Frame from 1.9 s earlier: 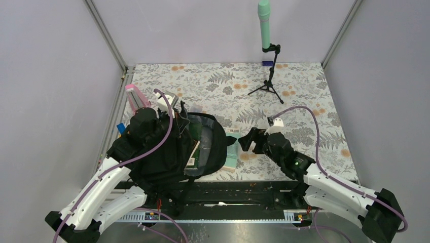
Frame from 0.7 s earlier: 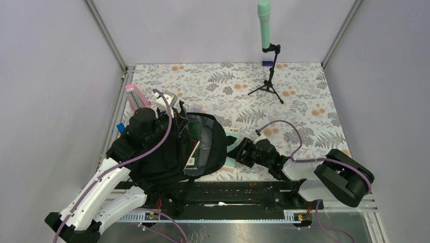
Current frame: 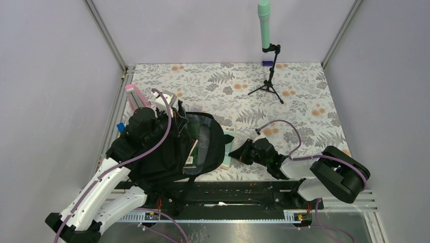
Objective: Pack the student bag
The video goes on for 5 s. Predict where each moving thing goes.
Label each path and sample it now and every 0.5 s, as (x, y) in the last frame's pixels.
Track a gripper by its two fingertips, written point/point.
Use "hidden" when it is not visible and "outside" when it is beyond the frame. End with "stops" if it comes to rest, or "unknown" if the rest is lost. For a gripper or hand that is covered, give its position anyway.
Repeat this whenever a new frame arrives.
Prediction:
teal paperback book: (221, 147) (222, 146) (223, 146) (224, 146) (224, 146) (224, 146) (224, 145) (226, 144) (237, 138) (253, 118) (230, 125)
robot's right gripper: (230, 154)/(230, 154) (232, 151)/(233, 151) (242, 151)/(245, 151) (234, 162)/(243, 155) (227, 167)/(236, 155) (223, 170)/(231, 157) (224, 165)/(232, 153) (231, 159)/(232, 156) (243, 153)/(246, 151) (259, 140)/(263, 139) (243, 135)/(247, 134)

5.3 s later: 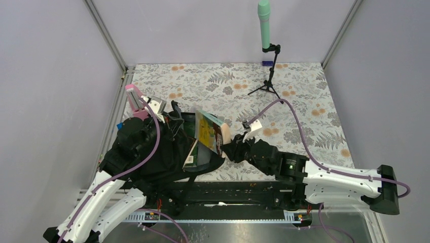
teal paperback book: (212, 134) (203, 140) (199, 143) (199, 142) (198, 140) (188, 143) (185, 144) (185, 146) (185, 145) (184, 144) (182, 142)
robot's left gripper: (183, 119)/(183, 119) (183, 119)/(183, 119) (183, 118)/(183, 119) (183, 118)/(183, 118) (183, 119)/(183, 119) (184, 119)/(184, 119) (184, 119)/(184, 119) (183, 119)/(183, 119) (179, 114)/(180, 114) (163, 101)/(163, 101) (154, 97)/(154, 97)
robot's right gripper: (222, 145)/(225, 144) (207, 151)/(209, 150) (203, 151)/(206, 150) (210, 150)/(212, 150) (202, 146)/(205, 147) (190, 151)/(192, 151) (189, 151)/(195, 150) (202, 142)/(214, 138) (233, 152)/(245, 151) (230, 155)/(240, 155) (216, 159)/(225, 158)

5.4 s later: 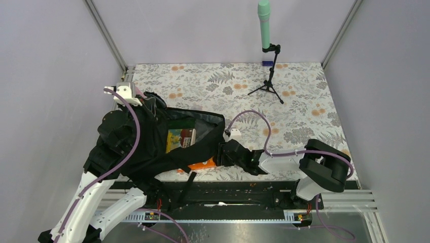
orange Treehouse book: (196, 157) (200, 156) (209, 154) (220, 153) (221, 153) (219, 153) (217, 153) (214, 153) (211, 154) (206, 154) (203, 155)
robot's right gripper: (213, 158)/(223, 157) (218, 156)/(218, 156) (234, 152)/(234, 152) (246, 152)/(253, 153) (237, 146)/(250, 146) (229, 146)/(240, 145) (226, 143)/(235, 142) (225, 142)/(229, 142) (224, 142)/(227, 143) (223, 141)/(223, 141) (218, 143)/(219, 143)

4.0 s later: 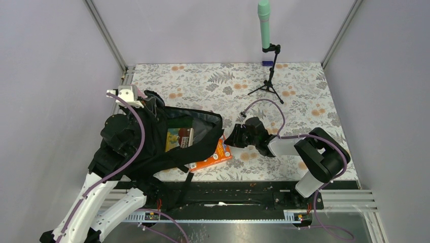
orange Treehouse book: (210, 154) (206, 154) (202, 155) (202, 155) (202, 155) (203, 156) (222, 147) (236, 139) (240, 137) (241, 136) (243, 134)
robot's left gripper: (153, 96)/(154, 96) (154, 96)/(154, 96) (154, 97)/(154, 96) (154, 96)/(154, 96) (154, 96)/(154, 96) (153, 96)/(154, 96) (158, 98)/(159, 98) (169, 96)/(188, 106) (217, 129)/(232, 146) (234, 140)/(248, 156) (241, 133)/(257, 146)
robot's right gripper: (225, 142)/(226, 142) (222, 142)/(222, 142) (218, 143)/(218, 143) (217, 143)/(218, 143) (214, 142)/(215, 143) (215, 144)/(215, 144) (241, 137)/(241, 137) (249, 130)/(249, 130) (252, 129)/(252, 129) stops

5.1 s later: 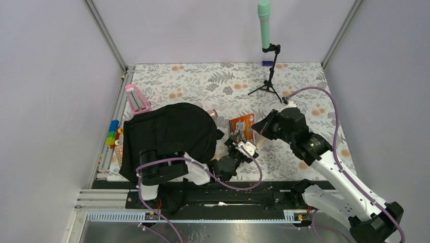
orange Treehouse book: (244, 133) (245, 132) (231, 133) (220, 135) (220, 132) (227, 130) (256, 128) (265, 130) (262, 131) (253, 130) (243, 127)
robot's left gripper: (240, 133)/(253, 143) (237, 136)/(241, 139) (225, 135)/(228, 138) (215, 133)/(217, 136) (219, 132)/(219, 135) (216, 123)/(220, 136) (200, 127)/(216, 136) (198, 131)/(212, 140) (197, 130)/(207, 136) (200, 129)/(200, 129) (186, 124)/(186, 124)
robot's right gripper: (253, 126)/(253, 126) (249, 123)/(256, 126) (261, 119)/(277, 118) (237, 135)/(245, 124) (229, 134)/(230, 123) (234, 130)/(235, 128) (261, 125)/(265, 126) (264, 129)/(268, 129) (263, 130)/(267, 130) (254, 127)/(258, 128) (247, 124)/(250, 125)

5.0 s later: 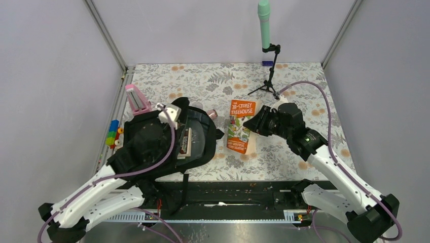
orange Treehouse book: (242, 127) (209, 124) (191, 130) (187, 134) (183, 138) (179, 141) (178, 142) hidden hidden hidden hidden
robot's left gripper: (184, 124)/(184, 124) (181, 128)/(181, 128) (183, 129)/(183, 129) (185, 130)/(185, 130) (187, 130)/(187, 130) (188, 130)/(188, 130) (190, 127)/(205, 141) (163, 117)/(183, 120) (156, 120)/(176, 120) stops
robot's right gripper: (244, 124)/(248, 125) (213, 121)/(216, 122) (192, 127)/(195, 128) (176, 135)/(180, 136) (171, 135)/(180, 136) (192, 125)/(204, 124) (219, 129)/(231, 124) (199, 154)/(206, 144) (187, 180)/(190, 169) (186, 174)/(189, 165) (181, 172)/(184, 164)

